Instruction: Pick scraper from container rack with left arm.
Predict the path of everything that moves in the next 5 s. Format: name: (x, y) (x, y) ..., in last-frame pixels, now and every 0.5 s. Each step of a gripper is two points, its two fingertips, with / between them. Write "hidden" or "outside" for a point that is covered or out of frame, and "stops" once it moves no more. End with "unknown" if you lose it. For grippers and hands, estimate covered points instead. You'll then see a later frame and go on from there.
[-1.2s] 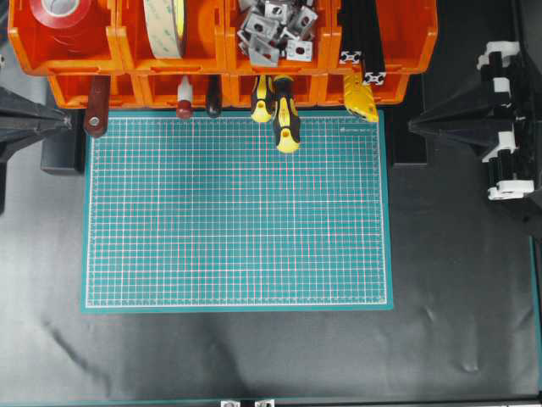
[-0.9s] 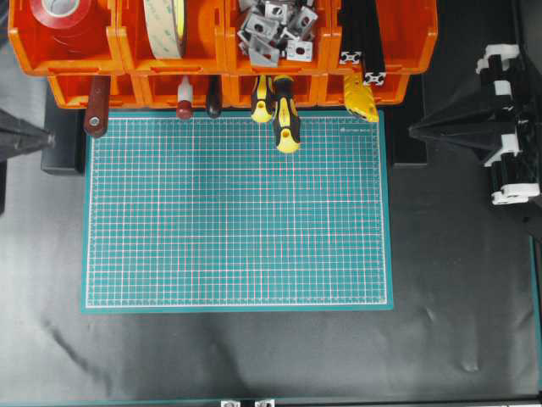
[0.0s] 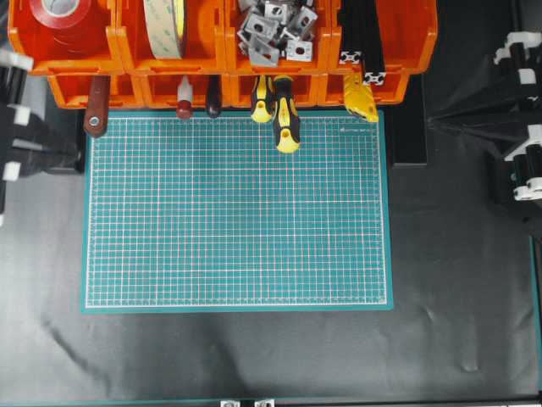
scraper with wooden handle: (102, 66) (102, 66) (102, 66) (102, 66) (102, 66) (102, 66) (101, 63) (99, 72) (104, 143) (161, 222) (236, 224)
robot's left gripper: (79, 145)/(78, 151) (73, 131)/(75, 137) (88, 143)/(89, 148) (88, 127)/(97, 159) (103, 95)/(119, 157) (95, 84)/(109, 144) (99, 96)/(105, 125) (88, 112)/(93, 131) (49, 184)/(54, 205) (137, 258)/(133, 271) (227, 249)/(221, 265)
robot's right gripper: (453, 109)/(451, 97) (457, 105)/(455, 93) (457, 102)/(456, 91) (466, 97)/(464, 85) (467, 98)/(465, 86) (467, 98)/(466, 86) (467, 96)/(466, 85) (469, 96)/(467, 84) (469, 97)/(468, 86) (476, 88)/(475, 76) (478, 86)/(477, 74)

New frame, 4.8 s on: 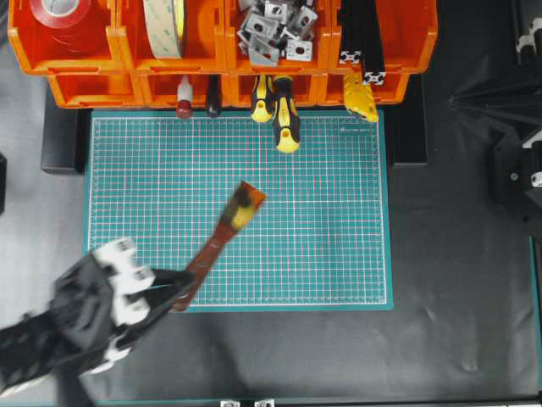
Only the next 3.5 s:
scraper with wooden handle: (218, 242) (250, 206) (253, 193) (260, 198) (258, 201) (245, 211) (234, 218) (230, 220)
robot's left gripper: (195, 275)/(189, 288) (238, 213)/(232, 229) (241, 203)/(236, 220) (256, 197)/(241, 234) (245, 183)/(230, 241) (208, 183)/(201, 242) (182, 174)/(202, 236) (125, 158)/(149, 219)

